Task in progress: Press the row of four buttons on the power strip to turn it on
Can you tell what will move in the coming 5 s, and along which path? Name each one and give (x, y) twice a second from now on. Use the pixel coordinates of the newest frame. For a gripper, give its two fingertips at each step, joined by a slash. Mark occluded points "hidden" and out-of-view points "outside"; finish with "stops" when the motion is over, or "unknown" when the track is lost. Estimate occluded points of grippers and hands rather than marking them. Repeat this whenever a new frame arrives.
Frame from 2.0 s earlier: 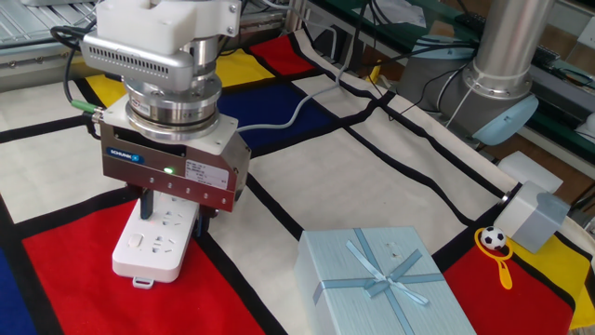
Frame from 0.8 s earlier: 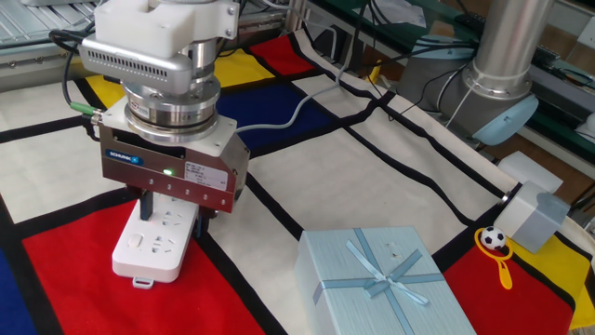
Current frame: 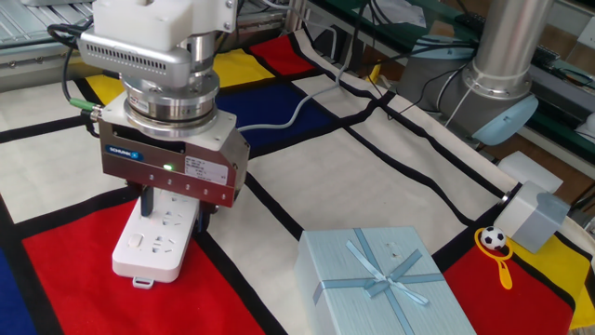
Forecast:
gripper: (200, 228)/(149, 213) (200, 222)/(149, 208) (198, 208)/(148, 194) (186, 204)/(135, 187) (187, 208)/(135, 191) (185, 233)/(132, 216) (181, 254)/(126, 237) (188, 255)/(133, 239) (193, 252)/(138, 235) (193, 252)/(138, 235) (193, 256)/(138, 240)

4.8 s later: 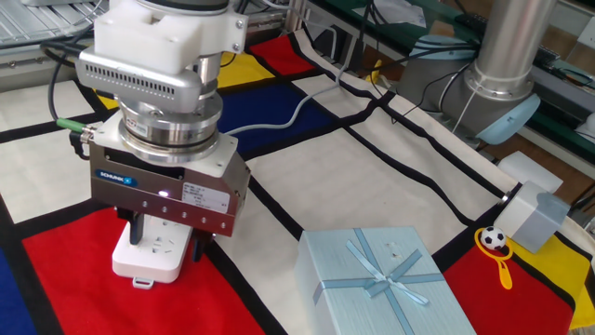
white power strip: (163, 210) (163, 210) (163, 210) (163, 210) (163, 210) (164, 210) (166, 208) (170, 204) (172, 201) stops
gripper: (193, 255)/(138, 239) (193, 257)/(137, 241) (192, 256)/(137, 240) (194, 256)/(139, 240) (194, 257)/(139, 242) (196, 254)/(142, 239) (202, 249)/(150, 235) (201, 244)/(149, 230) (211, 237)/(161, 223) (227, 223)/(180, 211) (241, 220)/(196, 208)

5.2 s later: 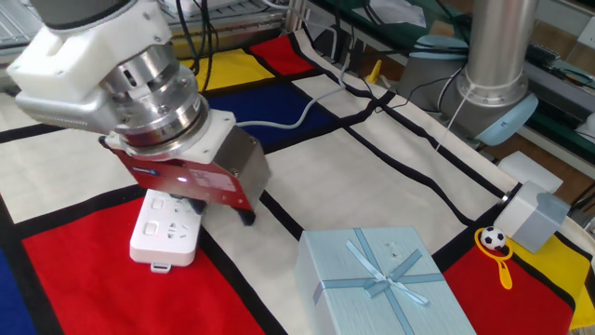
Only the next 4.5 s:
gripper: (251, 219)/(206, 209) (283, 222)/(238, 217) (290, 240)/(245, 234) (268, 247)/(224, 237) (255, 249)/(212, 236) (254, 244)/(210, 231) (269, 220)/(226, 208) (280, 203)/(236, 193) (221, 214)/(176, 197) (199, 222)/(154, 199)

